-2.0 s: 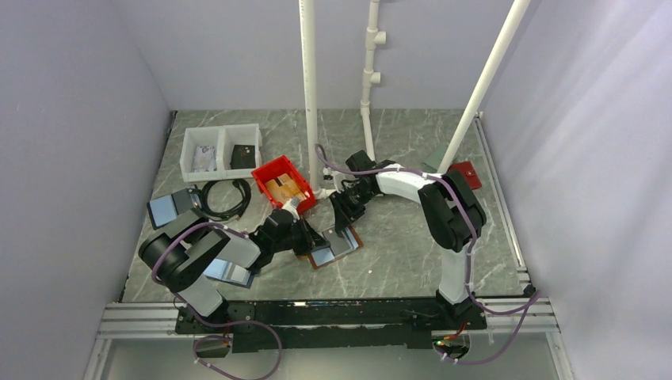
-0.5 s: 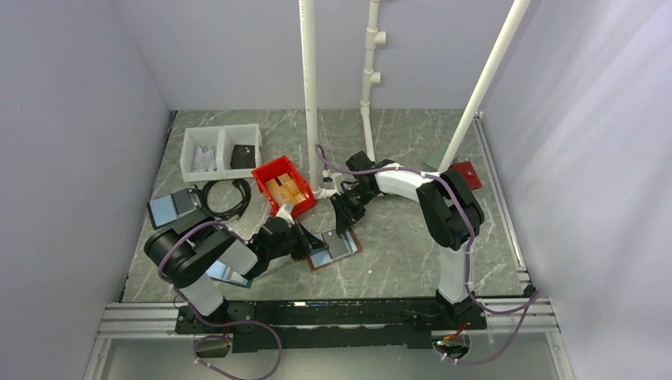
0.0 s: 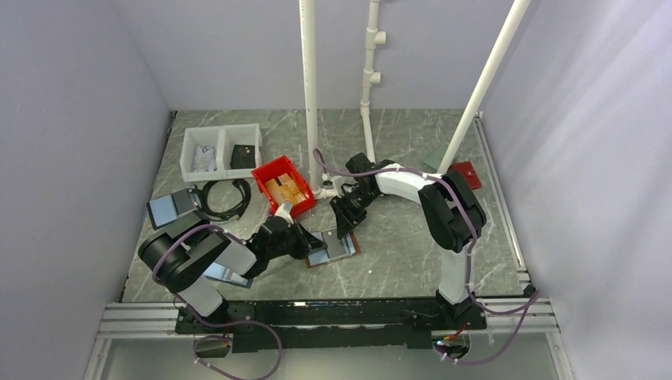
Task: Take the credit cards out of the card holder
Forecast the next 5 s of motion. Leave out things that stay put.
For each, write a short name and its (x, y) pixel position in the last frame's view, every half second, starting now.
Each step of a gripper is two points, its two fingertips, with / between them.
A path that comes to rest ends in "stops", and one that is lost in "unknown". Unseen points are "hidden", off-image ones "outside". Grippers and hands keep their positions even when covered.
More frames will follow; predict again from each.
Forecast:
brown card holder: (332, 247) (331, 247) (330, 247) (329, 248) (328, 248) (327, 248) (326, 248) (325, 248) (320, 250) stops
black credit card: (334, 244) (333, 242) (332, 244) (332, 245) (331, 246) (331, 246) (329, 246) (328, 247) (322, 247) (315, 249) (309, 249)
robot's left gripper: (325, 244)/(325, 244) (325, 243)/(325, 243) (323, 244)/(325, 242) (323, 244)/(328, 239) (321, 244)/(328, 236) (321, 244)/(327, 238) (320, 245)/(321, 244) (319, 245)/(319, 245) (311, 247)/(311, 247) (305, 249)/(305, 249) (301, 251)/(301, 251)

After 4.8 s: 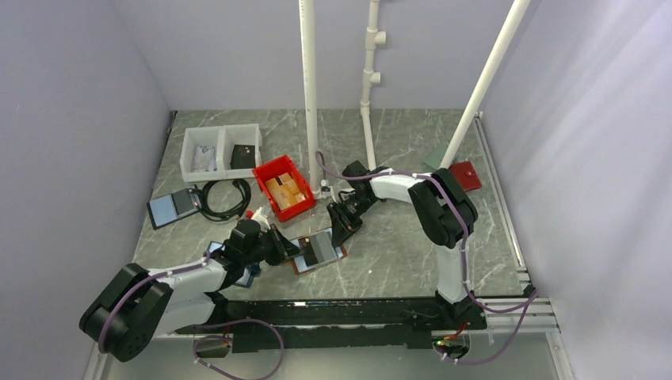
black credit card: (311, 250) (306, 249) (310, 247) (321, 242) (332, 236) (336, 235) (337, 229) (340, 222) (340, 222) (337, 223) (315, 217)
robot's left gripper: (302, 251)/(302, 251) (298, 248)/(298, 248) (301, 247)/(301, 247) (313, 242)/(313, 242) (324, 235)/(324, 235) (327, 235)/(328, 235) (307, 218)/(320, 221) (314, 211)/(327, 211) (332, 221)/(339, 225) (341, 228)/(341, 228) (313, 226)/(313, 226)
robot's right gripper: (333, 245)/(336, 244) (335, 240)/(339, 236) (334, 238)/(337, 231) (340, 229)/(343, 218) (340, 233)/(341, 224) (338, 231)/(338, 231) (342, 222)/(342, 222) (345, 217)/(345, 217) (345, 217)/(345, 217) (346, 217)/(345, 217) (354, 221)/(354, 209)

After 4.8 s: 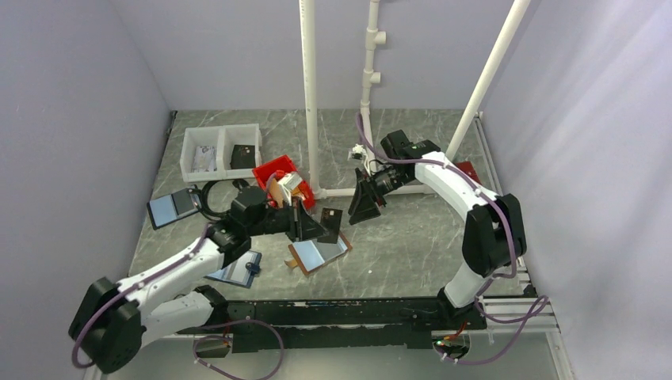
black credit card: (330, 226) (282, 197) (237, 158) (239, 151) (241, 145) (242, 146) (243, 150) (243, 155) stops
robot's left gripper: (329, 231)/(329, 231) (282, 206)/(282, 206) (239, 162)/(239, 162) (231, 140)/(231, 140) (241, 146)/(241, 146) (248, 150)/(248, 150) (241, 149)/(245, 147) (218, 146)/(240, 136) (244, 203)/(256, 191) (271, 225)/(283, 218) (304, 239)/(315, 235)
robot's right gripper: (350, 221)/(349, 213) (368, 218)/(370, 200) (372, 219)/(375, 200) (372, 219)/(375, 200) (372, 219)/(374, 201) (371, 220)/(374, 202) (371, 220)/(374, 202) (371, 224)/(373, 206) (372, 230)/(372, 210) (366, 242)/(363, 222) (347, 241)/(349, 233)

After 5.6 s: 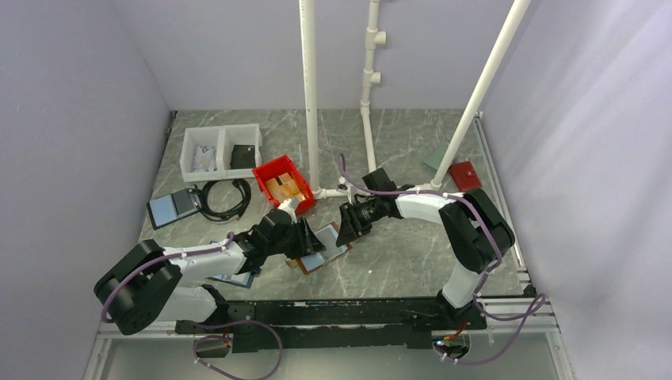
robot's left gripper: (316, 250)/(325, 247) (318, 250)/(324, 248) (321, 250)/(324, 249) (325, 248)/(325, 248) (330, 248)/(331, 248) (331, 248)/(334, 247) (328, 250)/(340, 244) (322, 249)/(334, 241) (324, 249)/(335, 242) (327, 248)/(338, 242) (330, 248)/(340, 242)

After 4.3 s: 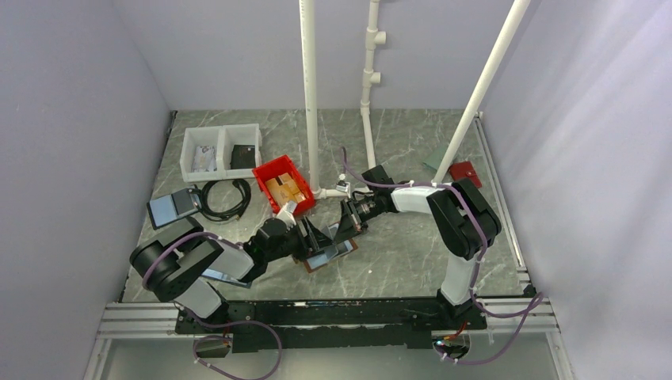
brown card holder: (328, 248) (330, 247) (333, 247) (335, 247) (337, 249) (340, 252) (340, 252) (340, 252) (338, 246) (336, 240) (339, 240)
robot's left gripper: (326, 249)/(336, 242) (329, 248)/(339, 242) (330, 248)/(341, 243) (334, 248)/(343, 245) (331, 248)/(342, 245) (338, 250)/(348, 248) (332, 250)/(340, 248) (321, 251)/(323, 250) (325, 240)/(325, 240) stops

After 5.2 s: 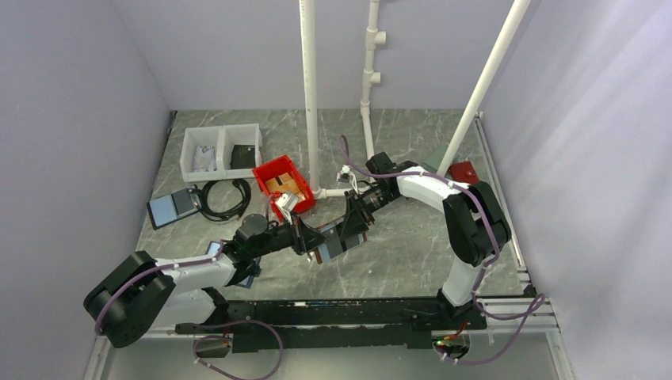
black credit card: (333, 242) (335, 242) (336, 241) (338, 241) (342, 242) (343, 240) (344, 232) stops
robot's left gripper: (329, 237)/(329, 237) (328, 236)/(329, 237) (324, 235)/(326, 236) (324, 235)/(324, 235) (319, 238)/(319, 238) (312, 245)/(312, 245) (288, 232)/(302, 230) (290, 228)/(301, 227) (314, 229)/(326, 230) (320, 225)/(331, 228) (326, 227)/(337, 235)
robot's right gripper: (341, 238)/(340, 235) (340, 236)/(340, 236) (342, 236)/(342, 236) (343, 235)/(343, 235) (346, 237)/(346, 237) (348, 236)/(348, 236) (350, 228)/(350, 228) stops

